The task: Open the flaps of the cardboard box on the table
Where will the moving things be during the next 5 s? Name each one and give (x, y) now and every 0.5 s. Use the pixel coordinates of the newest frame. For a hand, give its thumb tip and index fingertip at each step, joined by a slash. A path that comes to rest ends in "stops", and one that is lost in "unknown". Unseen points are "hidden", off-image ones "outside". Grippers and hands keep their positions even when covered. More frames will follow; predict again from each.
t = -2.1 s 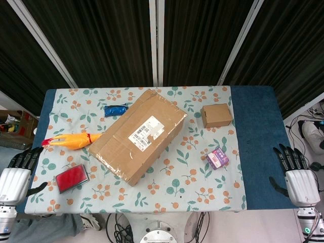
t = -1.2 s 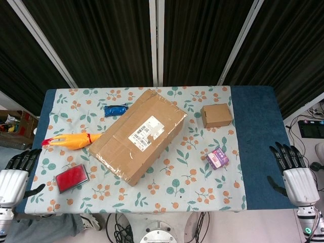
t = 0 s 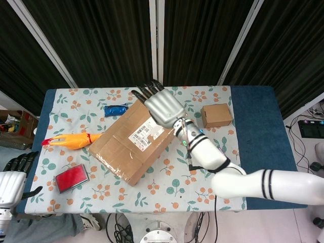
large cardboard box: (138, 137) (138, 137) (138, 137) (138, 137) (138, 137) (139, 137) (141, 143) (142, 144) (141, 140) stops
left robot hand: (42, 187)/(38, 152) (36, 188)/(31, 153) (32, 189)/(26, 153) (29, 189)/(22, 154) (29, 189)/(22, 154) (34, 188)/(28, 152) (41, 187)/(36, 151) (50, 180)/(48, 143) (70, 166)/(72, 128) (122, 150)/(130, 111) (157, 146)/(165, 108)
right robot hand: (148, 112)/(132, 91) (129, 120)/(118, 107) (123, 123)/(113, 114) (124, 126)/(114, 118) (125, 127)/(116, 120) (136, 134)/(127, 125) (173, 151)/(160, 141) (225, 156)/(216, 138) (279, 153)/(279, 125) (305, 163)/(315, 137) (307, 162)/(317, 138)

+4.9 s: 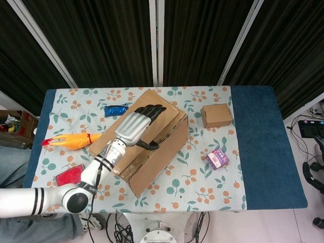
large cardboard box: (141, 140) (141, 140) (141, 140) (140, 140) (138, 139) (138, 138) (133, 134) (134, 137) stops
left robot hand: (157, 147)/(166, 108) (157, 145)/(164, 106) (156, 146)/(165, 107) (156, 146)/(168, 108) (152, 143)/(169, 108) (138, 130)/(153, 94) (108, 110)/(120, 77) (112, 111)/(115, 84) (140, 130)/(137, 110) (147, 149)/(144, 132) (147, 153)/(141, 137)
right robot hand: (305, 162)/(315, 136) (312, 163)/(323, 145) (313, 163)/(323, 147) (313, 162)/(323, 145) (311, 162)/(323, 142) (309, 163)/(320, 135) (303, 164)/(314, 136) (302, 164)/(312, 136) (302, 165)/(312, 136) stops

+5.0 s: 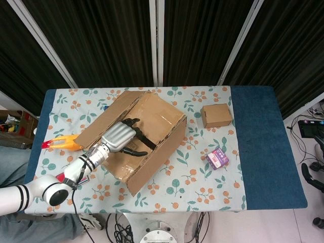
left robot hand: (147, 153)/(141, 137) (148, 151)/(139, 138) (129, 148)/(119, 132) (86, 167)/(73, 160) (60, 171)/(54, 144) (48, 181)/(34, 141) (42, 187)/(27, 148) (40, 188)/(25, 150) stops
right robot hand: (304, 164)/(314, 136) (305, 163)/(316, 135) (303, 162)/(315, 134) (296, 162)/(303, 133) (282, 164)/(285, 135) (228, 151)/(220, 120) (173, 138)/(160, 108) (136, 140)/(126, 120) (132, 139)/(126, 124) (133, 141)/(127, 129) (129, 145)/(124, 136)

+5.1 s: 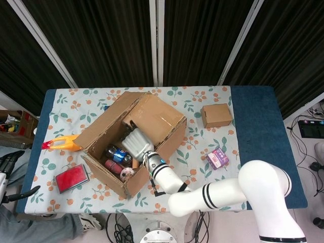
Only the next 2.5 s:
right robot hand: (128, 146)/(123, 137) (131, 143)/(126, 133) (136, 137)/(131, 125) (149, 121)/(144, 108) (172, 105)/(166, 90) (194, 97)/(189, 81)

